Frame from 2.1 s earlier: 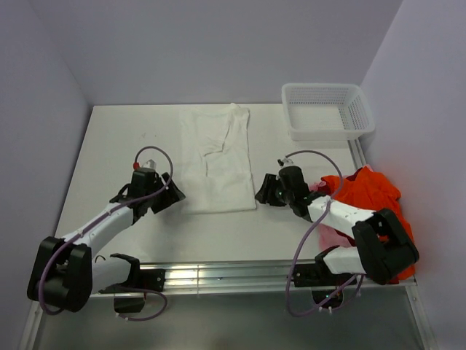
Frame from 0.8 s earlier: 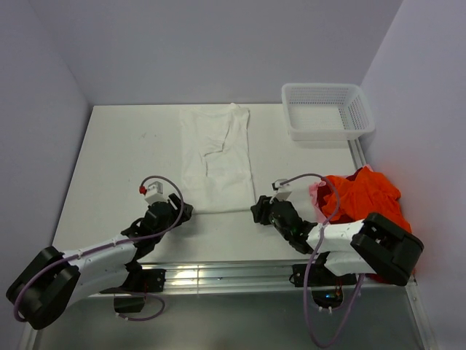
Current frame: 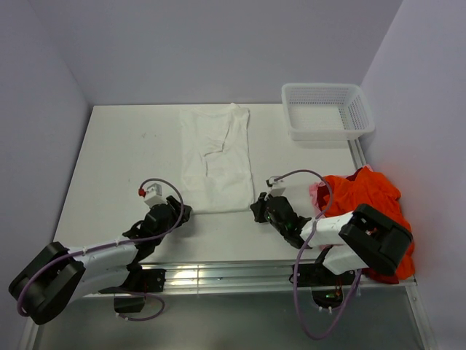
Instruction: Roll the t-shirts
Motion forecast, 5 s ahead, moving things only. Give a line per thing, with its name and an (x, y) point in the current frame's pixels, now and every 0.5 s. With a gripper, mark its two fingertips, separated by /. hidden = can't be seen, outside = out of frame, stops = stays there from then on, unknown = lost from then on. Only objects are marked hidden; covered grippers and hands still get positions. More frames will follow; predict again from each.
white t-shirt with black print: (217, 160) (219, 162) (221, 164) (221, 164) (221, 164) (216, 171) (213, 175) (211, 170) (210, 164) stops
robot's left gripper: (181, 211)/(190, 207) (187, 215)/(196, 212) (188, 217)/(196, 213) (191, 216)/(196, 213) (195, 215)/(195, 215) (190, 227)/(190, 227) (185, 227)/(185, 227) (179, 214)/(179, 214) (173, 198)/(173, 198) (171, 189)/(171, 189) (171, 176)/(171, 176)
robot's right gripper: (251, 205)/(251, 205) (257, 208)/(257, 208) (260, 210)/(260, 210) (260, 210)/(260, 210) (259, 210)/(259, 210) (258, 212)/(258, 212) (260, 213)/(260, 213) (254, 198)/(254, 198) (249, 182)/(249, 182) (247, 173)/(247, 173) (244, 160)/(244, 160)

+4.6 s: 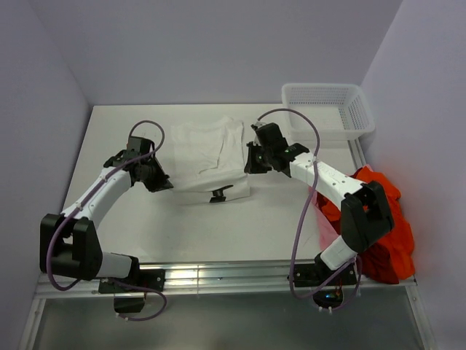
robot's left gripper: (171, 186)/(171, 186) (171, 176)/(171, 176) (173, 175)/(174, 174) (164, 174)/(176, 166) (168, 165)/(177, 159) (190, 172)/(191, 170) (185, 172)/(186, 171) (187, 172)/(190, 169) (191, 187)/(193, 186) (177, 188)/(186, 181) (173, 196)/(189, 186)
robot's right gripper: (246, 170)/(246, 170) (243, 159)/(243, 159) (243, 160)/(243, 160) (241, 155)/(250, 157) (236, 154)/(236, 154) (223, 165)/(223, 165) (225, 164)/(225, 164) (229, 171)/(229, 171) (230, 183)/(230, 183) (239, 181)/(241, 181) (240, 186)/(255, 187)

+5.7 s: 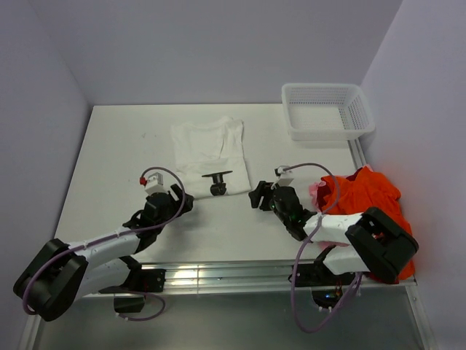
white t-shirt with black print: (210, 159) (210, 159) (210, 159) (214, 160) (218, 162) (218, 162) (218, 162) (220, 163) (223, 168) (225, 176) (226, 180)
robot's left gripper: (176, 203)/(192, 197) (173, 204)/(187, 198) (174, 203)/(187, 198) (175, 202)/(186, 197) (176, 200)/(188, 196) (181, 197)/(193, 194) (186, 199)/(191, 198) (190, 199)/(190, 199) (193, 203)/(193, 203) (192, 209)/(192, 209) (191, 212)/(191, 212)
robot's right gripper: (249, 193)/(263, 192) (245, 193)/(256, 192) (244, 190)/(251, 190) (247, 189)/(247, 189) (256, 193)/(256, 193) (256, 193)/(256, 193) (256, 193)/(256, 193) (258, 193)/(258, 193) (259, 202)/(259, 202) (264, 210)/(264, 210) (265, 210)/(265, 210)

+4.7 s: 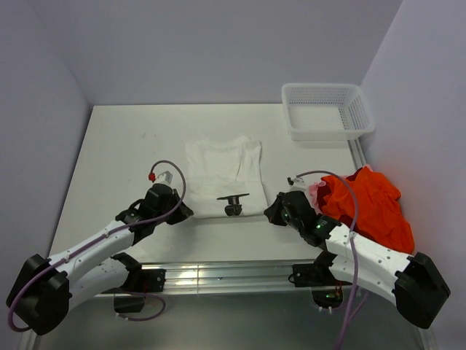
white t-shirt with black print: (225, 179) (226, 179) (226, 175) (226, 174) (225, 170) (224, 167) (225, 165) (228, 165) stops
robot's left gripper: (191, 211)/(191, 211) (191, 205)/(191, 205) (185, 191)/(185, 191) (185, 180)/(185, 180) (187, 167)/(187, 167) (190, 162)/(190, 162) (192, 168)/(192, 168) (195, 167)/(195, 167) (188, 169)/(196, 164) (183, 152)/(196, 146) (212, 166)/(221, 161)
robot's right gripper: (266, 211)/(266, 211) (264, 205)/(264, 205) (261, 192)/(261, 192) (261, 182)/(261, 182) (260, 171)/(260, 171) (259, 166)/(259, 166) (260, 169)/(260, 169) (265, 172)/(265, 172) (265, 168)/(275, 171) (263, 157)/(264, 157) (241, 175)/(241, 175)

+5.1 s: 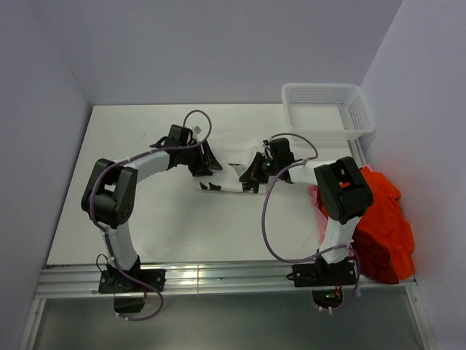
robot's left gripper: (212, 173)/(221, 168) (212, 178)/(221, 173) (206, 164)/(217, 159) (193, 162)/(203, 155) (193, 170)/(203, 163) (203, 176)/(212, 170) (206, 182)/(215, 175) (208, 183)/(216, 176) (207, 184)/(215, 177) (201, 176)/(211, 169) (190, 195)/(207, 189)
robot's right gripper: (240, 179)/(240, 179) (240, 182)/(240, 182) (235, 172)/(235, 172) (222, 176)/(222, 176) (221, 167)/(221, 167) (222, 177)/(222, 177) (222, 187)/(222, 187) (239, 179)/(239, 179) (244, 185)/(244, 185) (251, 178)/(254, 181) (260, 186)/(272, 189)

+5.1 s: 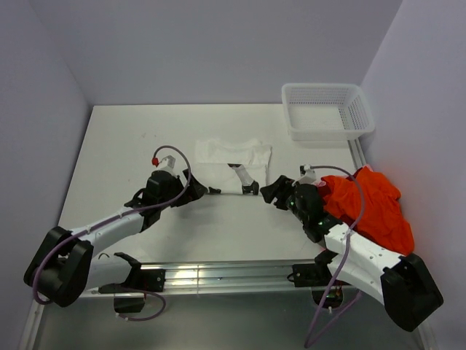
robot's left gripper: (188, 195)/(206, 189) (183, 197)/(201, 193) (185, 196)/(202, 194) (186, 195)/(201, 193) (186, 195)/(200, 193) (187, 195)/(199, 193) (188, 195)/(200, 193) (190, 193)/(200, 191) (189, 189)/(199, 188) (197, 188)/(197, 188) (193, 192)/(193, 192)
robot's right gripper: (261, 189)/(274, 192) (265, 199)/(276, 202) (262, 195)/(272, 196) (259, 192)/(267, 192) (259, 191)/(267, 192) (261, 192)/(264, 192) (262, 192)/(262, 192) (262, 192)/(262, 192) (262, 192)/(262, 192) (262, 192)/(262, 192) (260, 198)/(260, 198)

